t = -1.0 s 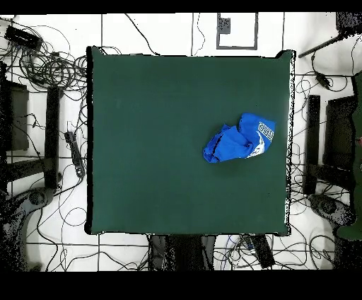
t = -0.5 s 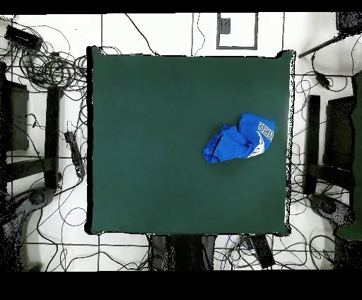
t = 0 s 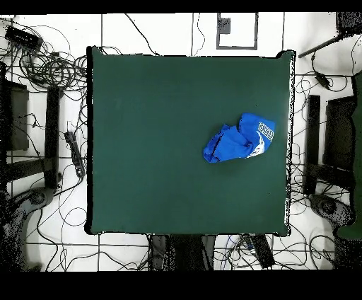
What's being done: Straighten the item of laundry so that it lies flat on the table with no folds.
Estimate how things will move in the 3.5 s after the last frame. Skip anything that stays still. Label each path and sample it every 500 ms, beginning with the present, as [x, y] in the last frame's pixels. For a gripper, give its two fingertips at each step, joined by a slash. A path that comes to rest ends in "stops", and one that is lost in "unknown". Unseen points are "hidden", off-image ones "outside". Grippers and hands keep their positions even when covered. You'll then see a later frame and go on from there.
gripper: outside outside outside [358, 165]/outside [342, 168]/[353, 178] [326, 170]/[336, 179] [312, 165]/[322, 173] [293, 161]/[304, 169]

